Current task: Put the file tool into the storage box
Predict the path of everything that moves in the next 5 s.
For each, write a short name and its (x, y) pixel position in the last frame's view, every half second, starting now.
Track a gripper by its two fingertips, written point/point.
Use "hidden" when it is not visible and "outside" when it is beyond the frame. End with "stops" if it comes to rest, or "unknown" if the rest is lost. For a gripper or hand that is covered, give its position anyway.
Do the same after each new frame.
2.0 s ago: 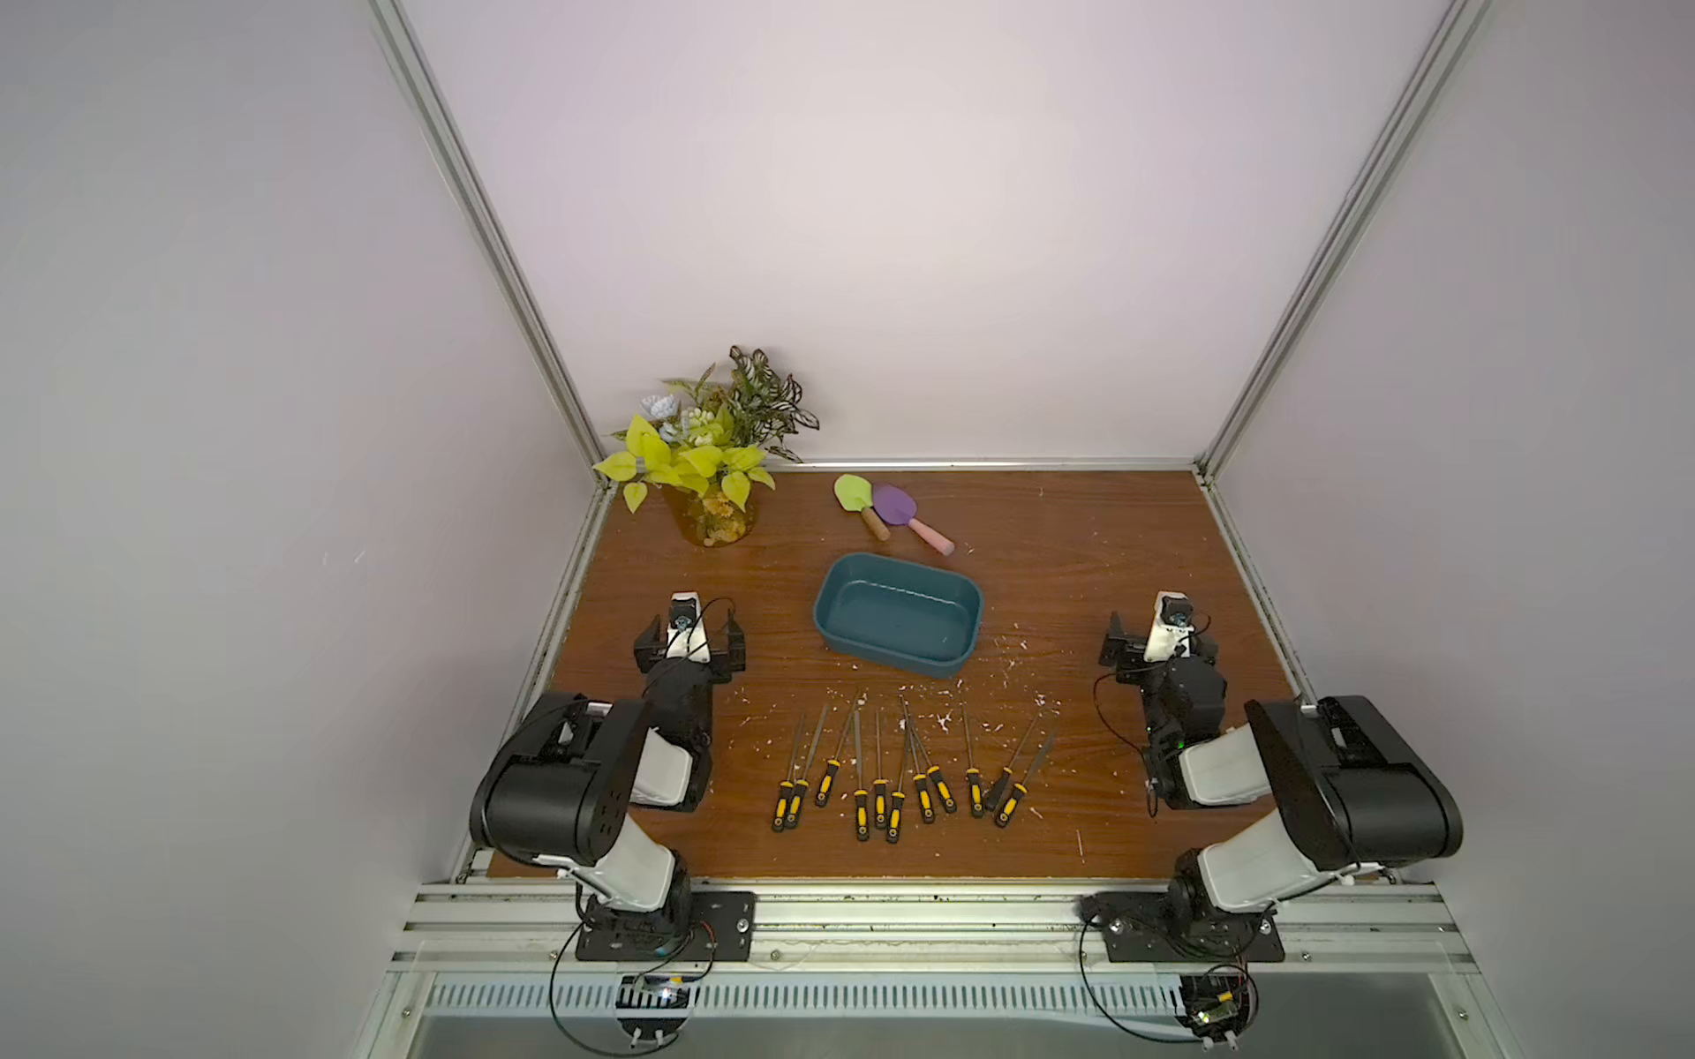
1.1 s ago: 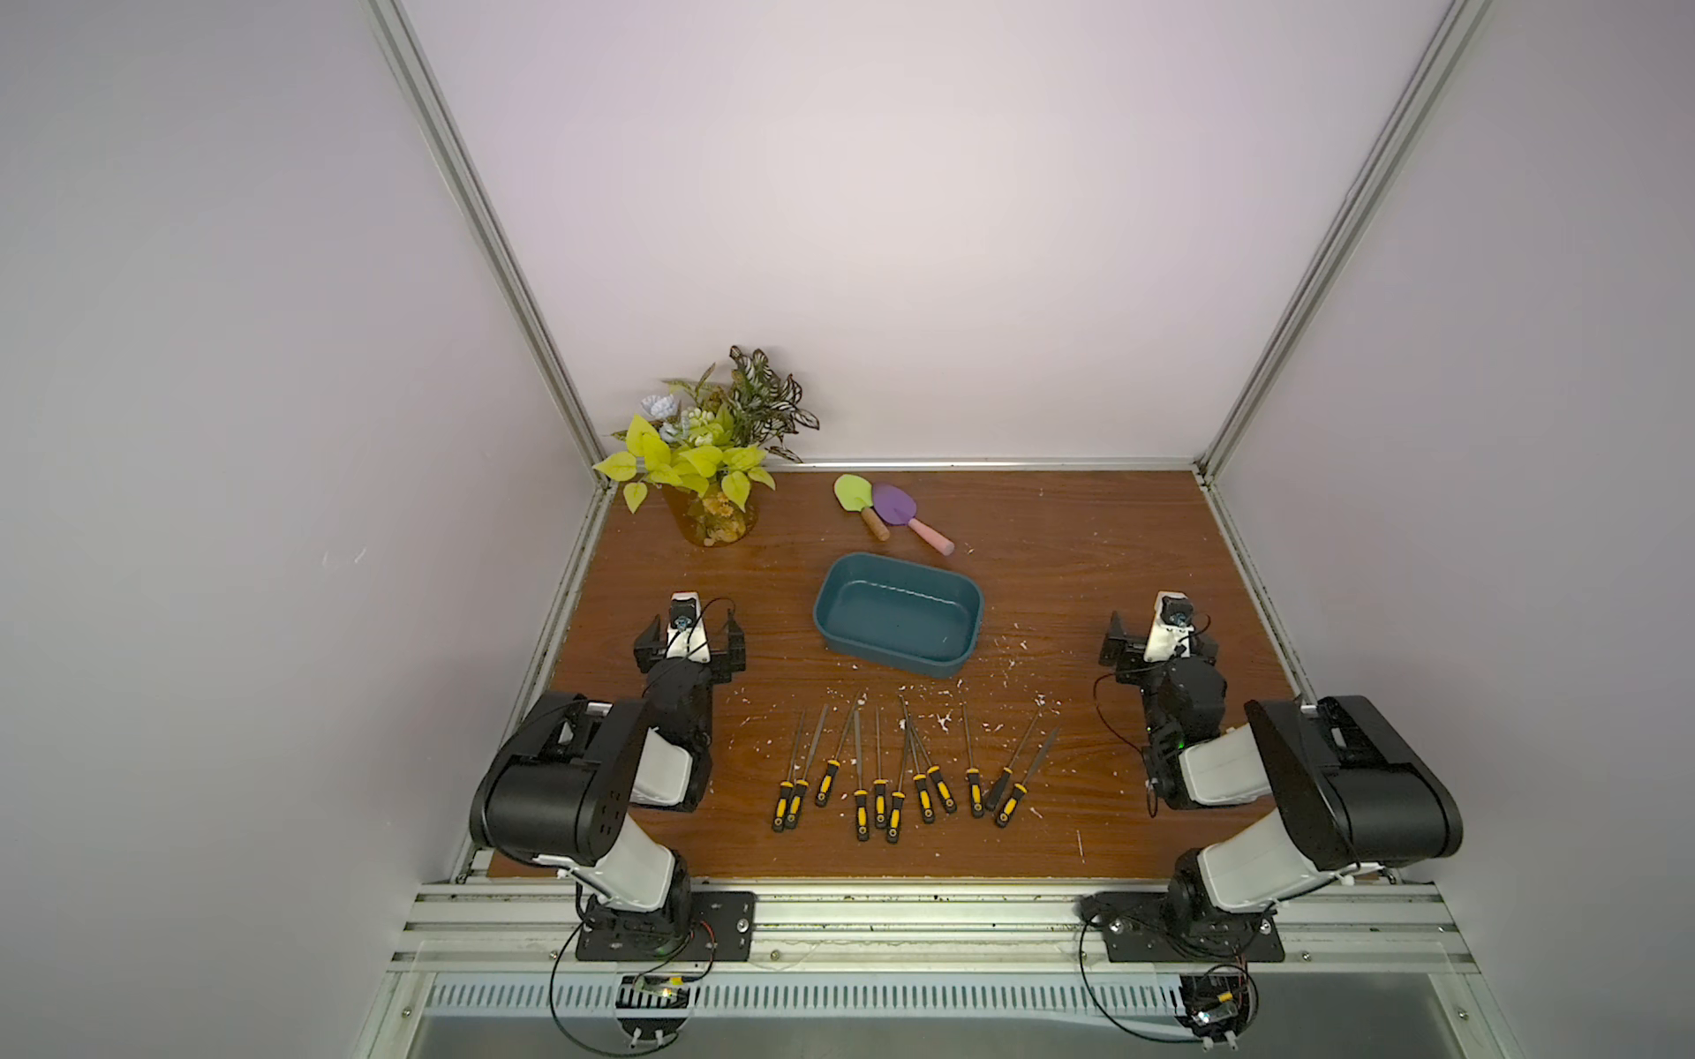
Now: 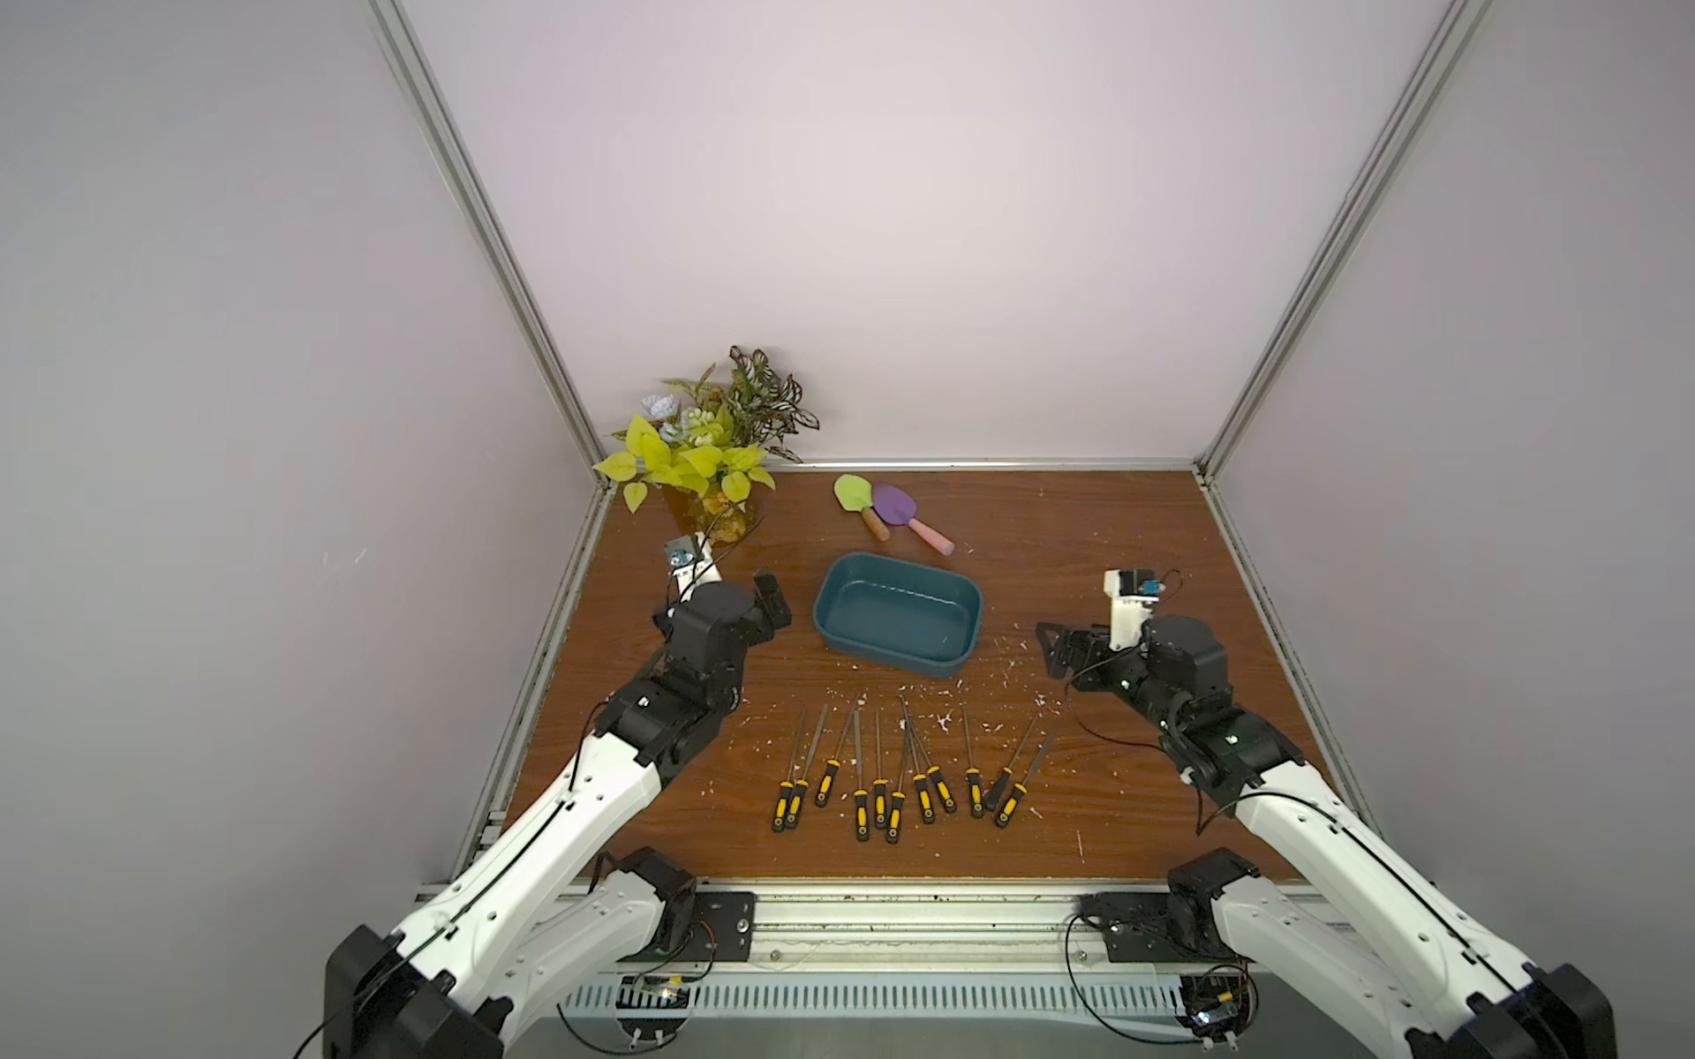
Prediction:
file with black and yellow handle: (972, 768) (972, 768) (972, 768) (972, 768) hidden hidden hidden hidden hidden (949, 685) (910, 642)
left gripper: (726, 585)/(771, 575) (840, 627)/(829, 582) (820, 643)/(815, 598) (811, 655)/(809, 609) (814, 663)/(811, 615) (816, 665)/(815, 617) (816, 665)/(816, 617) (814, 665)/(814, 617) (808, 665)/(808, 617) (807, 644)/(805, 596) (808, 586)/(807, 542)
right gripper: (1049, 670)/(1038, 625) (1006, 739)/(993, 694) (1002, 770)/(987, 727) (991, 794)/(987, 757) (972, 802)/(984, 776) (959, 799)/(984, 785) (963, 793)/(982, 786) (968, 790)/(981, 784) (972, 773)/(985, 765) (963, 724)/(975, 715) (933, 676)/(943, 665)

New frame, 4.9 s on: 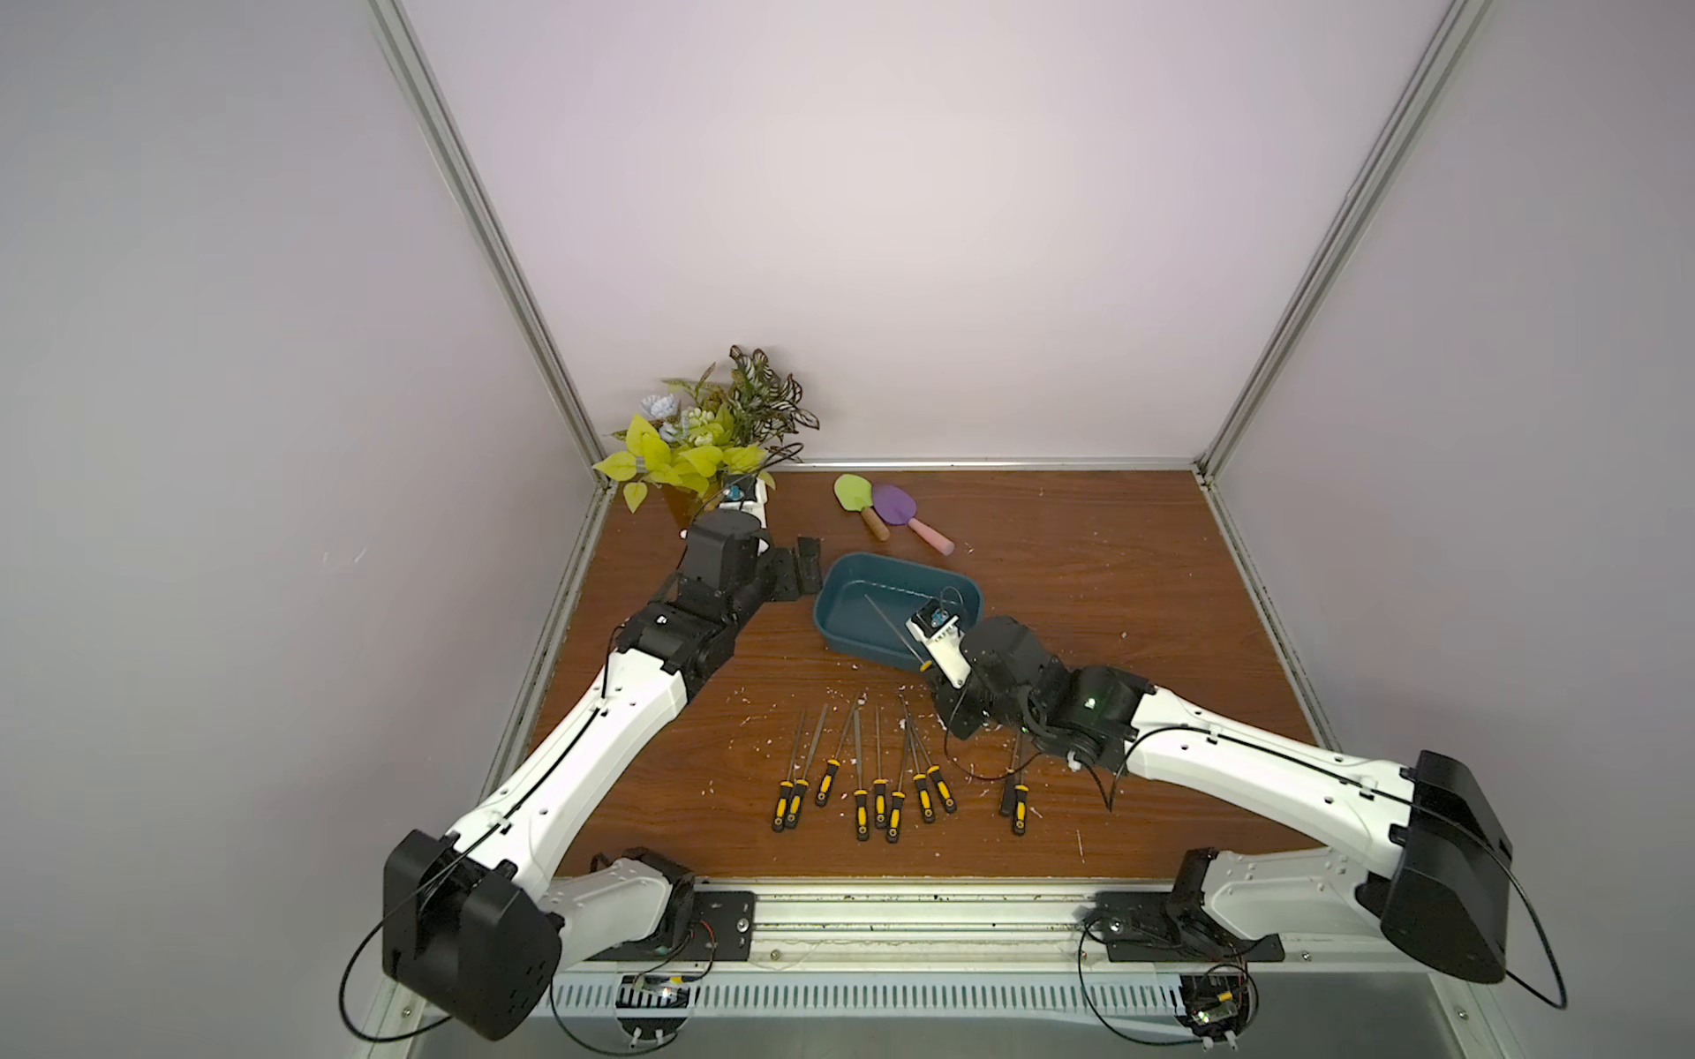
file with black and yellow handle: (914, 654) (900, 609) (895, 622) (895, 632) (893, 654) stops
left gripper: (818, 588)/(818, 540) (781, 582)/(776, 548) (800, 585)/(802, 548) (802, 588)/(807, 551) (821, 614)/(826, 572) stops
right gripper: (938, 691)/(948, 680) (919, 633)/(927, 622) (914, 638)/(922, 627) (906, 653)/(927, 630) (951, 667)/(938, 630) (991, 786)/(999, 757) (989, 796)/(1008, 775) (989, 802)/(1014, 787) (984, 801)/(1008, 789) (970, 797)/(990, 789) (971, 801)/(984, 793)

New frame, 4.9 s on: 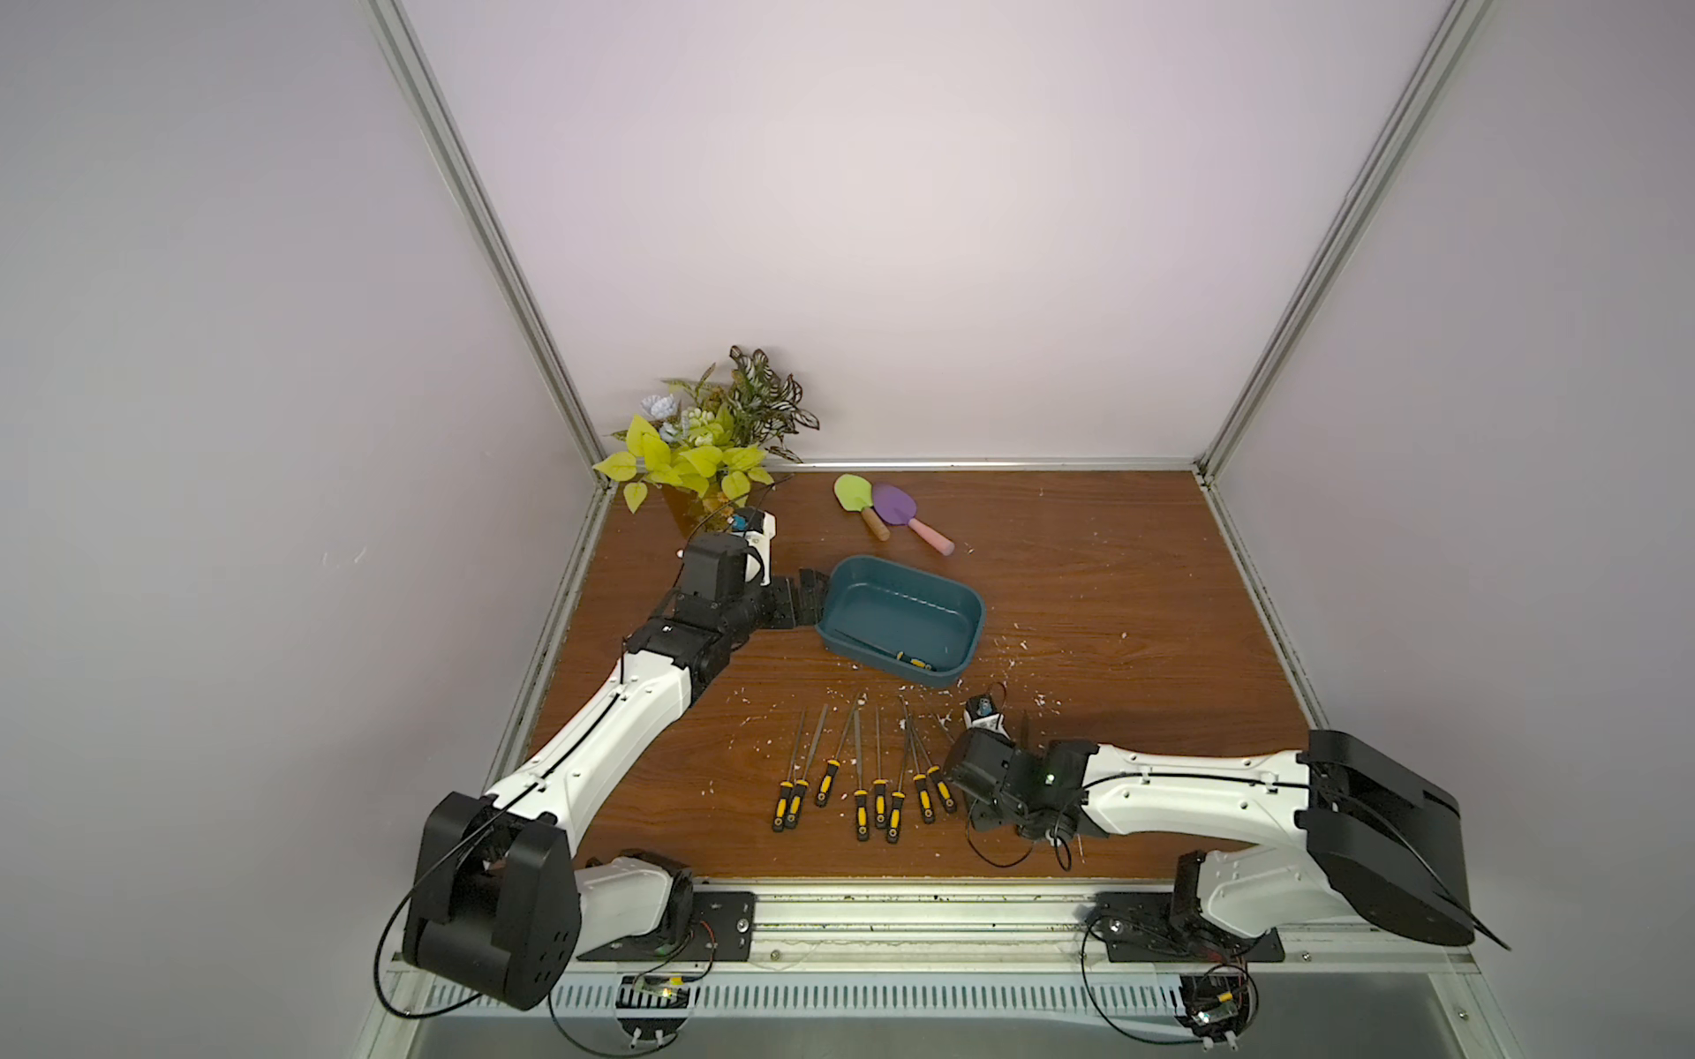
file with black and yellow handle: hidden hidden hidden hidden (920, 647) (907, 598) (900, 610) (903, 623) stops
right gripper: (972, 800)/(985, 792) (964, 807)/(977, 800) (960, 774)/(972, 765) (956, 741)/(967, 731) (945, 688)/(955, 677) (928, 628)/(938, 617) (920, 633)/(928, 622) (910, 648)/(929, 629) (917, 641)/(913, 611) (962, 684)/(949, 649) (1005, 736)/(994, 700)

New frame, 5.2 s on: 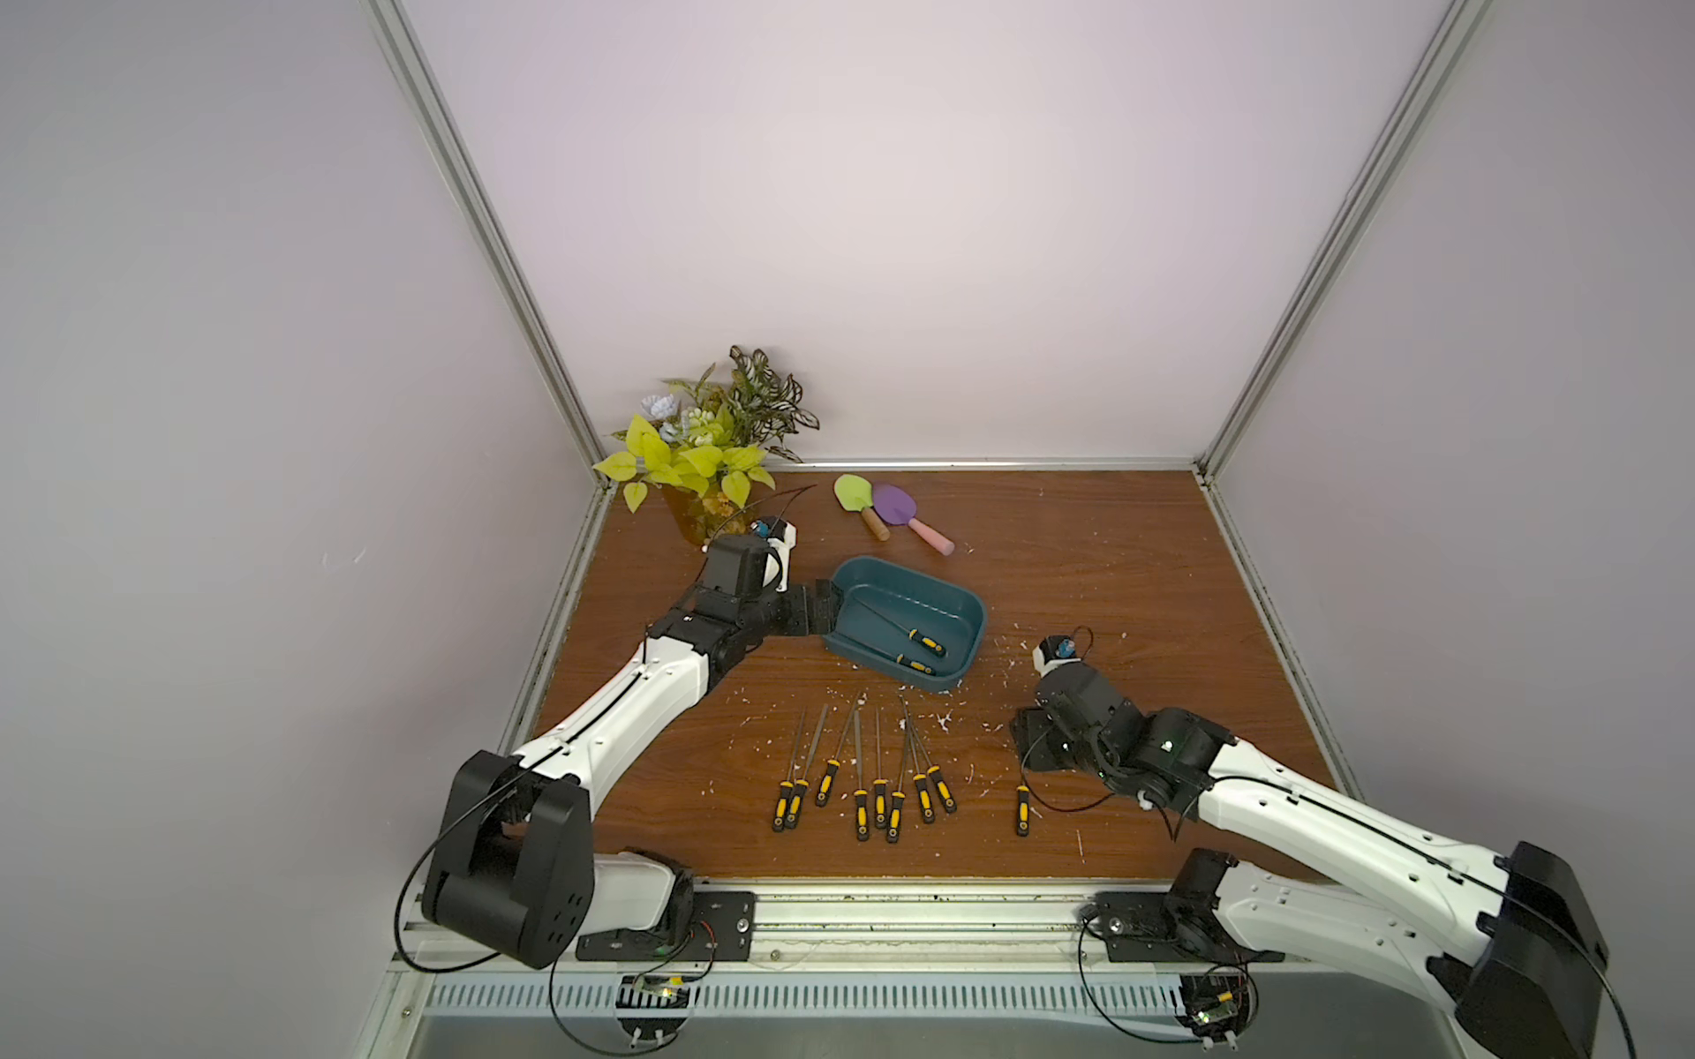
file with black and yellow handle: (1022, 784) (1022, 784) (1022, 784) hidden hidden hidden (995, 683) (950, 626) (909, 615) stops
left gripper: (834, 630)/(840, 582) (834, 630)/(840, 582) (835, 631)/(841, 583) (836, 632)/(845, 584) (837, 632)/(850, 584) (836, 630)/(855, 582) (836, 617)/(853, 569) (835, 588)/(848, 543) (821, 604)/(834, 561) (821, 609)/(834, 566) (820, 628)/(831, 585)
right gripper: (1022, 757)/(1012, 720) (1021, 802)/(1027, 769) (1014, 818)/(1034, 796) (1014, 812)/(1030, 800) (1016, 805)/(1029, 799) (1016, 781)/(1029, 775) (996, 716)/(1008, 710) (956, 654)/(967, 645) (924, 637)/(934, 626) (925, 650)/(934, 635) (939, 705)/(939, 681)

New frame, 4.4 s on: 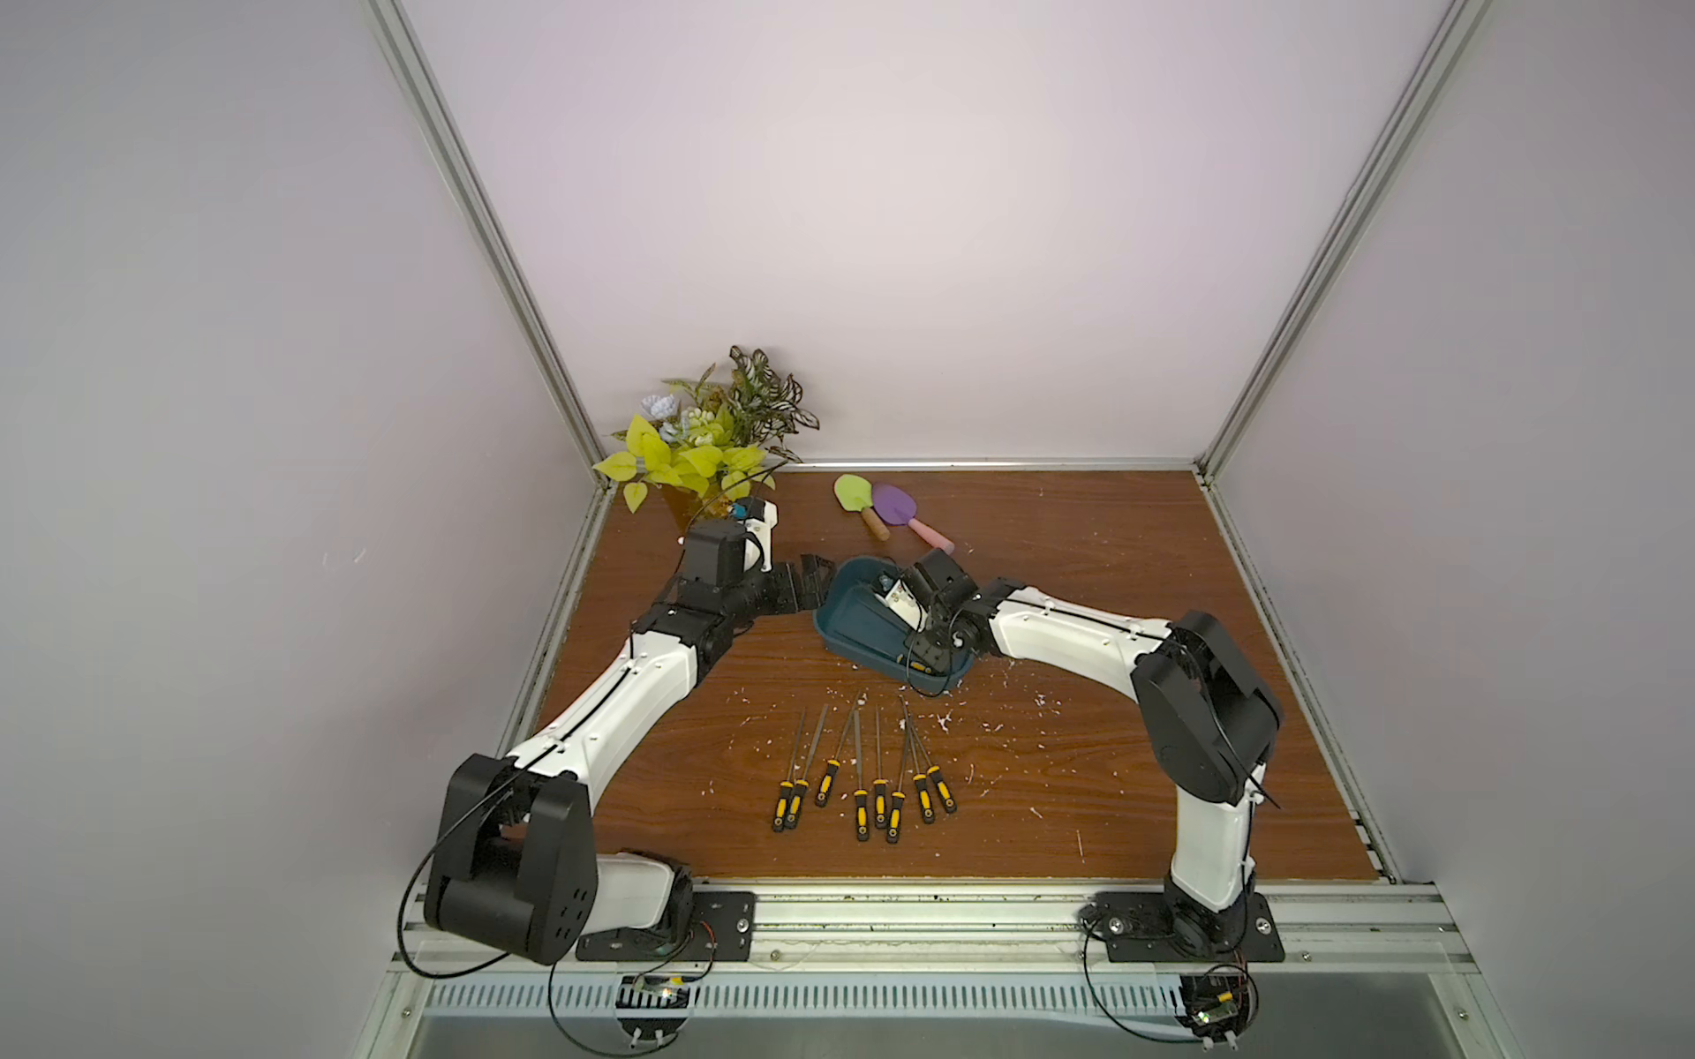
file with black and yellow handle: (935, 770) (935, 770) (935, 770) (935, 770) (935, 770) (935, 770) hidden hidden hidden (940, 738) (916, 635)
left gripper: (821, 604)/(834, 561) (820, 623)/(832, 580) (819, 642)/(829, 598) (818, 662)/(826, 617) (818, 662)/(826, 617) (818, 662)/(826, 617) (818, 662)/(826, 617) (818, 662)/(826, 617) (818, 662)/(826, 617) (816, 656)/(821, 606) (840, 575)/(853, 527)
right gripper: (922, 635)/(932, 622) (936, 690)/(938, 669) (950, 745)/(943, 716) (964, 800)/(948, 762) (958, 811)/(948, 774) (944, 810)/(949, 779) (934, 801)/(950, 784) (935, 794)/(948, 786) (945, 789)/(959, 781) (953, 776)/(967, 768) (932, 672)/(943, 662)

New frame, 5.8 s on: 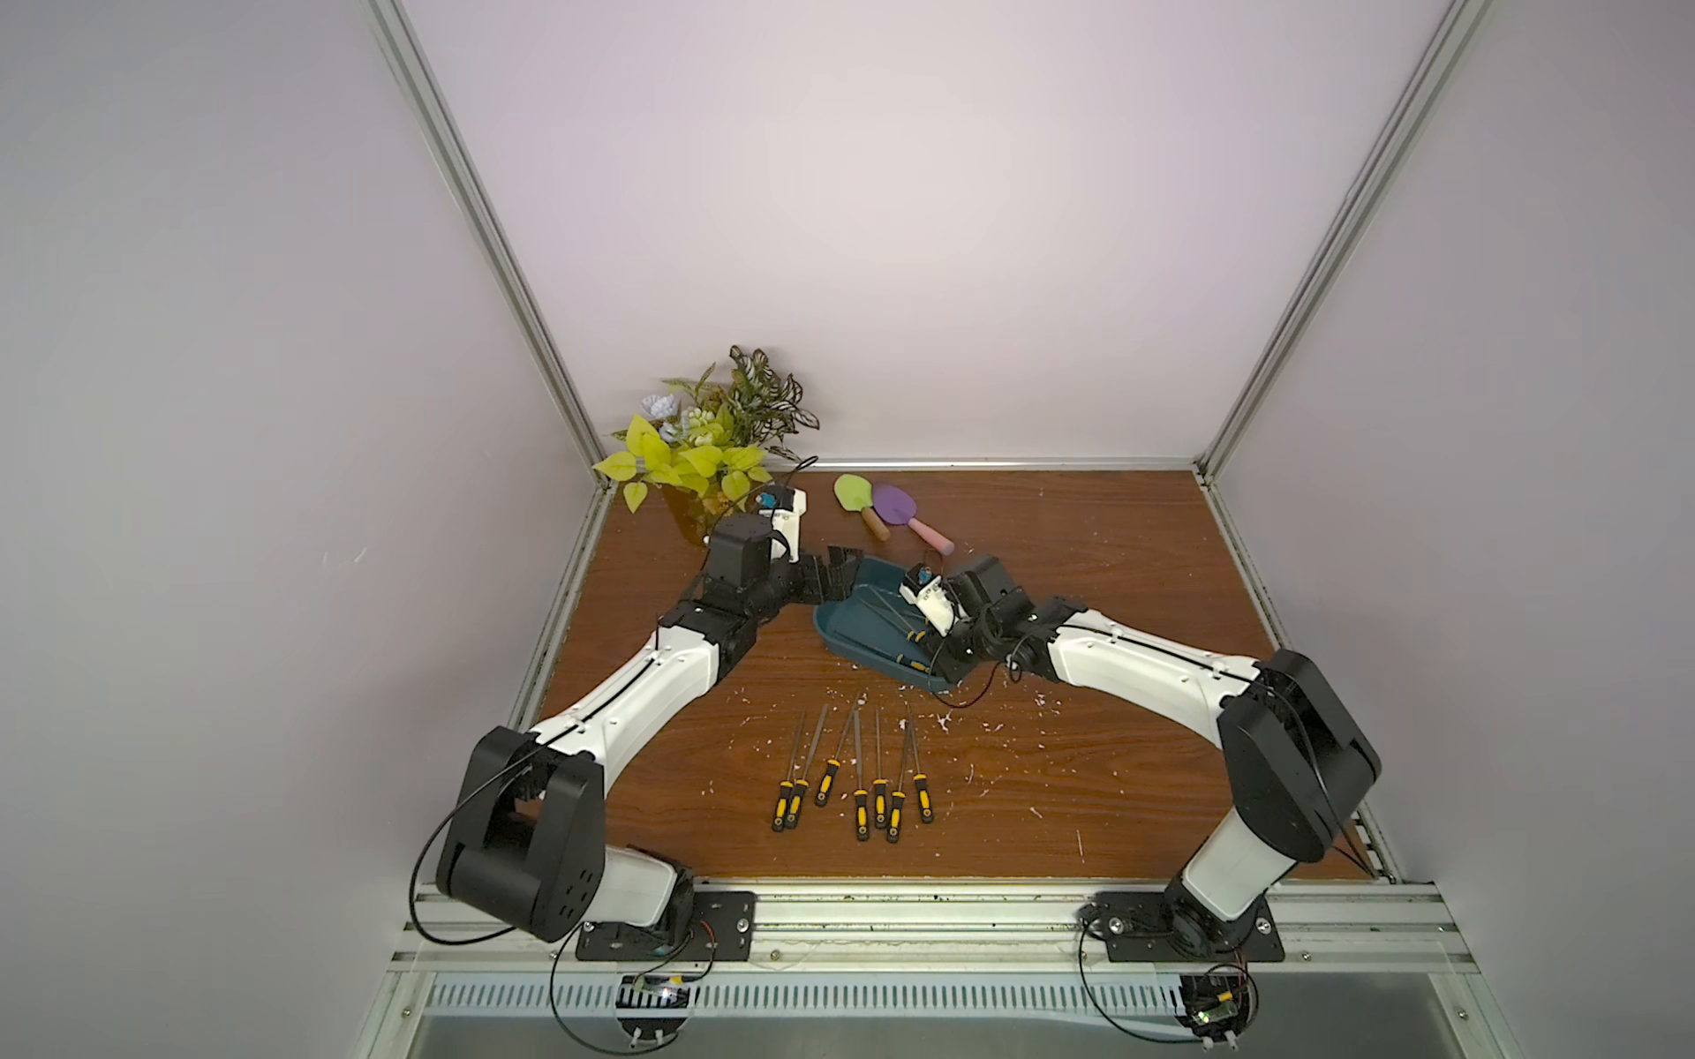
right gripper: (927, 646)/(938, 635) (922, 641)/(932, 627) (926, 648)/(925, 626) (939, 665)/(927, 635) (952, 735)/(936, 700) (940, 813)/(924, 776) (911, 815)/(927, 792) (916, 815)/(938, 802) (919, 815)/(935, 805) (937, 806)/(950, 797) (945, 800)/(959, 789)

